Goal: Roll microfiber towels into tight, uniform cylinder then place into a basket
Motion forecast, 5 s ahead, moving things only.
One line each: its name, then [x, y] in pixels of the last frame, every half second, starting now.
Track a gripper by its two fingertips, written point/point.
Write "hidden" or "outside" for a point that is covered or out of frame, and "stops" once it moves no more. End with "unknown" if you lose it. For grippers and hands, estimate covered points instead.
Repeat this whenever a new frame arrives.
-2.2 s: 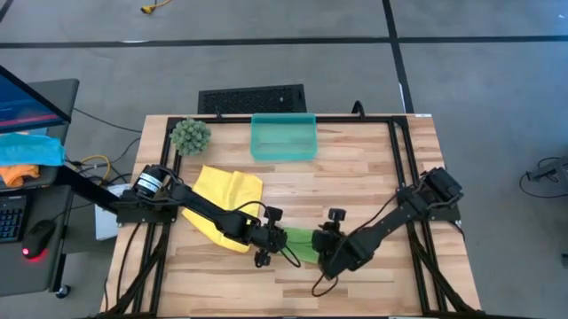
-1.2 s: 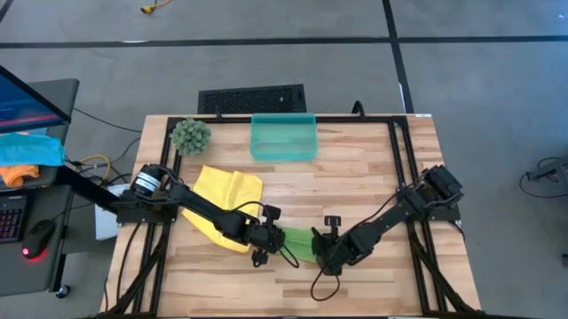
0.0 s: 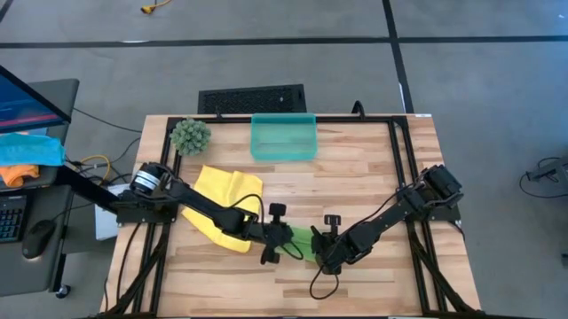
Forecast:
green microfiber towel: [300, 244] [300, 244] [300, 244] [300, 244] [300, 244] [300, 244] [300, 244] [300, 244] [301, 242] [302, 237] [303, 233]
robot's left gripper: [293, 235]/[293, 236] [283, 240]/[283, 240] [279, 238]/[279, 238] [278, 237]/[278, 238] [278, 237]/[278, 238] [279, 237]/[279, 238] [279, 237]/[279, 237] [279, 236]/[279, 236] [281, 234]/[281, 234] stops
robot's right gripper: [322, 242]/[322, 241] [322, 242]/[322, 241] [322, 244]/[323, 238] [331, 246]/[331, 239] [349, 224]/[351, 218] [326, 228]/[328, 223] [315, 233]/[319, 225] [318, 243]/[320, 237] [319, 244]/[320, 242] [323, 241]/[323, 241] [324, 227]/[324, 226]

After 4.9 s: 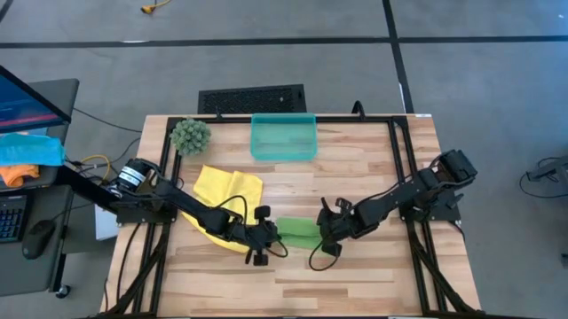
green microfiber towel: [303, 233] [304, 231] [305, 228] [305, 226] [306, 226] [307, 225] [307, 226] [308, 230] [306, 235] [306, 233] [306, 218]
robot's left gripper: [282, 238]/[282, 238] [285, 221]/[285, 221] [286, 213]/[286, 218] [289, 218]/[289, 224] [291, 225]/[290, 231] [292, 229]/[292, 230] [287, 217]/[287, 218] [285, 229]/[285, 230] [283, 234]/[282, 235] [283, 233]/[282, 233] [279, 216]/[278, 217]
robot's right gripper: [325, 229]/[326, 228] [328, 220]/[328, 219] [327, 217]/[328, 216] [328, 215]/[328, 215] [328, 213]/[328, 212] [328, 215]/[328, 214] [328, 222]/[328, 221] [326, 223]/[326, 222] [325, 225]/[325, 224] [323, 224]/[323, 223] [321, 215]/[321, 214]

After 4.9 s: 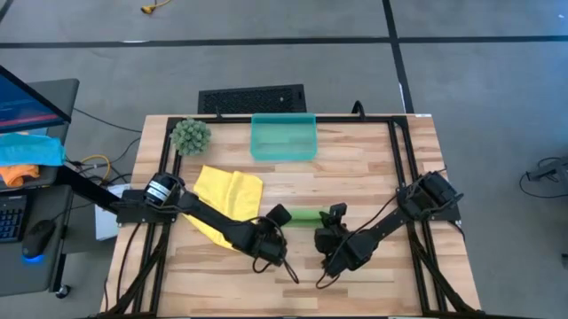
green microfiber towel: [306, 217] [306, 221] [306, 223] [305, 225] [305, 229] stops
robot's left gripper: [279, 214]/[279, 214] [276, 221]/[275, 221] [276, 234]/[276, 235] [275, 236]/[275, 236] [275, 236]/[275, 236] [275, 236]/[275, 236] [275, 236]/[274, 236] [275, 235]/[275, 235] [275, 234]/[275, 234] [276, 233]/[276, 233] [280, 231]/[277, 236]
robot's right gripper: [320, 214]/[320, 213] [320, 217]/[320, 216] [321, 221]/[321, 220] [318, 227]/[318, 225] [320, 231]/[319, 225] [327, 235]/[326, 228] [332, 230]/[334, 224] [310, 221]/[310, 220] [307, 229]/[307, 229] [312, 233]/[312, 233] [314, 231]/[314, 231]

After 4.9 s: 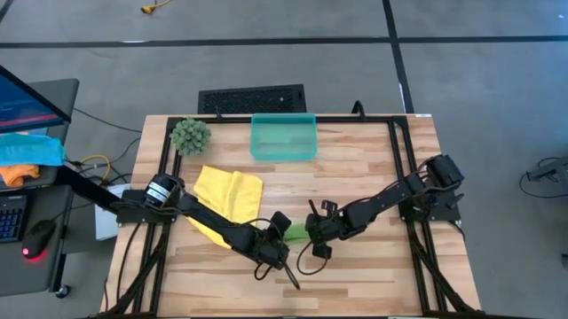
robot's left gripper: [281, 234]/[279, 237] [276, 218]/[273, 225] [289, 215]/[289, 223] [288, 221]/[288, 229] [285, 231]/[285, 239] [289, 222]/[289, 229] [288, 226]/[288, 233] [287, 231]/[287, 239] [291, 237]/[290, 244] [290, 238]/[290, 245] [285, 230]/[285, 237]
robot's right gripper: [314, 231]/[314, 231] [314, 232]/[314, 232] [314, 233]/[314, 233] [314, 232]/[314, 232] [314, 230]/[314, 230] [313, 230]/[313, 229] [313, 229]/[313, 229] [313, 229]/[313, 229] [313, 227]/[313, 226] [312, 222]/[312, 222] [312, 220]/[312, 219]

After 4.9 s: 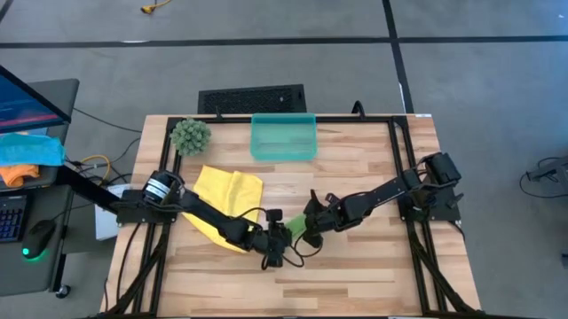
robot's right gripper: [311, 220]/[311, 219] [314, 220]/[315, 218] [320, 221]/[321, 218] [328, 217]/[330, 214] [330, 215]/[332, 213] [315, 223]/[316, 220] [319, 221]/[320, 218] [322, 222]/[323, 219] [332, 204]/[333, 201] [314, 211]/[315, 207] [306, 224]/[305, 211]

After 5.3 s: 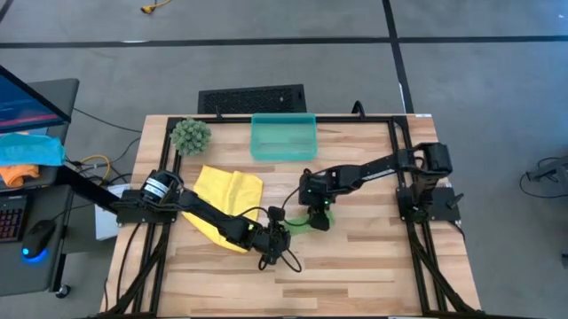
green microfiber towel: [305, 223] [305, 225] [304, 227] [304, 222] [300, 207] [290, 185] [283, 150] [285, 129] [284, 139] [285, 146] [286, 151]
robot's left gripper: [283, 234]/[282, 235] [282, 230]/[282, 232] [275, 226]/[275, 228] [258, 213]/[258, 221] [244, 205]/[245, 213] [244, 200]/[246, 208] [244, 194]/[246, 202] [238, 170]/[241, 178] [234, 165]/[238, 172] stops
robot's right gripper: [310, 227]/[310, 215] [312, 229]/[312, 226] [312, 229]/[312, 228] [312, 219]/[312, 218] [306, 206]/[306, 205] [296, 189]/[296, 188] [290, 150]/[290, 149] [292, 127]/[292, 126] [289, 130]/[289, 130] [289, 142]/[289, 141] [292, 150]/[292, 149]

